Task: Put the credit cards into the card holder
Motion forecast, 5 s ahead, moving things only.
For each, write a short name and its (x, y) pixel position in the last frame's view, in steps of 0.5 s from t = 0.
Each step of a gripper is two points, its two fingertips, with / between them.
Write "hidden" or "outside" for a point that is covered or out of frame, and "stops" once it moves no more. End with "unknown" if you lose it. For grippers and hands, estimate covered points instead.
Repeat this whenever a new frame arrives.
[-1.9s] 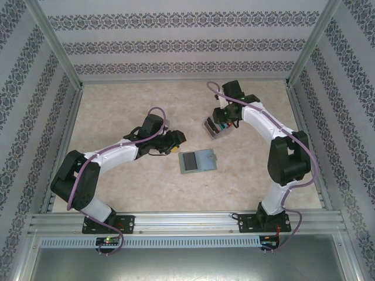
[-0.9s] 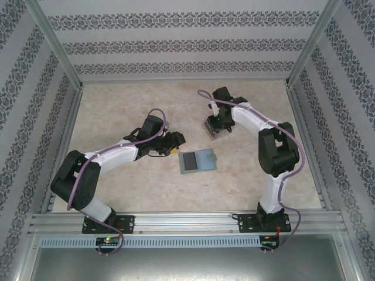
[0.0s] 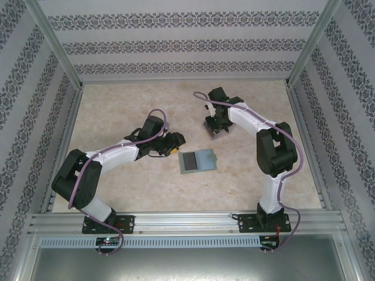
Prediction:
clear tray of cards: (218, 126) (218, 126) (218, 126) (217, 126) (214, 128) (211, 130) (211, 130) (213, 129) (214, 129) (216, 128) (218, 127)
robot's right gripper: (213, 128)/(216, 127) (215, 127)/(218, 126) (215, 128)/(218, 128) (212, 129)/(215, 129) (209, 130)/(209, 130) (207, 130)/(207, 130) (208, 128)/(211, 127) (205, 129)/(211, 127) (209, 125)/(214, 123) (210, 126)/(215, 123) (213, 123)/(216, 121)

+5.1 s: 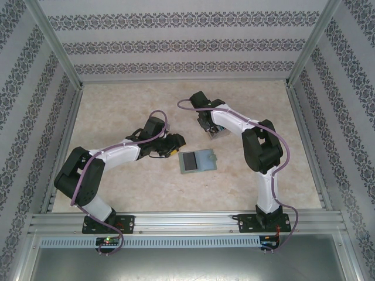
clear tray of cards: (218, 126) (218, 126) (219, 126) (219, 125) (208, 131) (198, 136) (199, 136) (200, 136) stops
red credit card: hidden hidden hidden (226, 119) (216, 127) (207, 133) (208, 133) (209, 133) stops
robot's left gripper: (178, 150)/(185, 145) (178, 150)/(185, 145) (179, 150)/(186, 144) (194, 128)/(201, 123) (191, 131)/(199, 126) (188, 132)/(196, 127) (188, 133)/(196, 128) (188, 133)/(196, 128) (187, 135)/(195, 130) stops
robot's right gripper: (214, 122)/(215, 122) (215, 122)/(215, 122) (223, 116)/(227, 115) (221, 110)/(231, 111) (206, 127)/(214, 129) (204, 125)/(213, 126) (207, 130)/(215, 130) (210, 127)/(217, 127) (213, 127)/(218, 127) (214, 125)/(219, 125) (211, 128)/(218, 127)

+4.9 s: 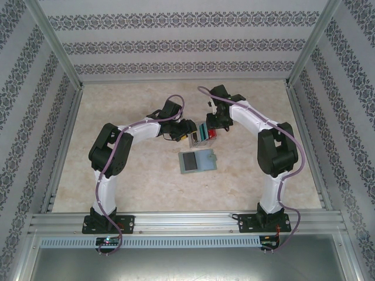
red credit card: (211, 131) (212, 131) (213, 131) (215, 130) (216, 130) (212, 130) (207, 131) (201, 131) (195, 151) (194, 160) (198, 158)
robot's left gripper: (187, 136)/(195, 131) (187, 136)/(195, 131) (187, 136)/(195, 131) (187, 136)/(195, 131) (187, 136)/(195, 131) (184, 139)/(192, 133) (191, 141)/(198, 134) (197, 132)/(198, 131) (189, 149)/(189, 149) (190, 160)/(190, 160) (195, 159)/(195, 159)
robot's right gripper: (211, 127)/(218, 126) (212, 128)/(218, 127) (214, 127)/(220, 126) (216, 126)/(218, 126) (218, 123)/(218, 123) (216, 123)/(216, 123) (209, 133)/(209, 133) (206, 130)/(206, 130) (208, 148)/(217, 150) (210, 159)/(221, 159) (213, 158)/(217, 158)

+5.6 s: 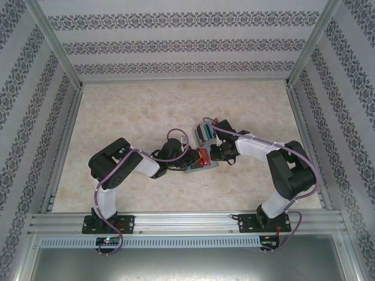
robot's left gripper: (201, 156)/(201, 156) (201, 157)/(204, 155) (201, 157)/(201, 157) (202, 157)/(208, 154) (183, 160)/(195, 153) (184, 162)/(194, 155) (196, 149)/(204, 144) (202, 151)/(210, 146) (211, 154)/(218, 150) (191, 135)/(199, 132) (179, 156)/(184, 153)
robot's right gripper: (213, 158)/(216, 158) (214, 157)/(218, 158) (215, 157)/(220, 157) (217, 157)/(220, 157) (218, 157)/(220, 157) (218, 157)/(219, 157) (212, 159)/(214, 159) (217, 155)/(223, 156) (222, 151)/(227, 152) (207, 156)/(216, 156) (203, 156)/(214, 155)

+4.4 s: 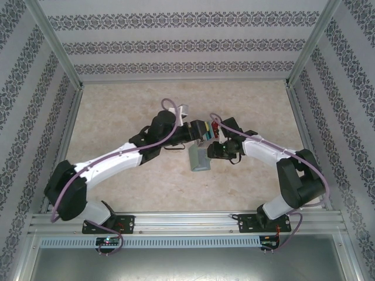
robot's left gripper: (200, 131)/(208, 128) (178, 154)/(184, 151) (184, 156)/(189, 153) (192, 151)/(197, 149) (198, 154)/(202, 152) (198, 155)/(203, 153) (199, 155)/(203, 153) (199, 155)/(203, 153) (198, 155)/(202, 154) (191, 153)/(195, 151) (189, 154)/(193, 152)
robot's right gripper: (210, 155)/(218, 156) (203, 156)/(214, 155) (206, 155)/(216, 153) (216, 151)/(220, 151) (219, 152)/(223, 152) (218, 154)/(222, 154) (216, 152)/(223, 153) (211, 155)/(218, 156) (207, 154)/(215, 154) (204, 154)/(213, 153) (209, 155)/(214, 154)

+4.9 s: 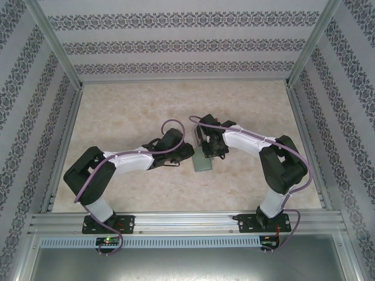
robot's left gripper: (188, 154)/(192, 152) (192, 157)/(196, 155) (194, 156)/(198, 154) (196, 156)/(200, 155) (197, 156)/(200, 155) (197, 156)/(200, 155) (197, 156)/(199, 155) (197, 156)/(199, 155) stops

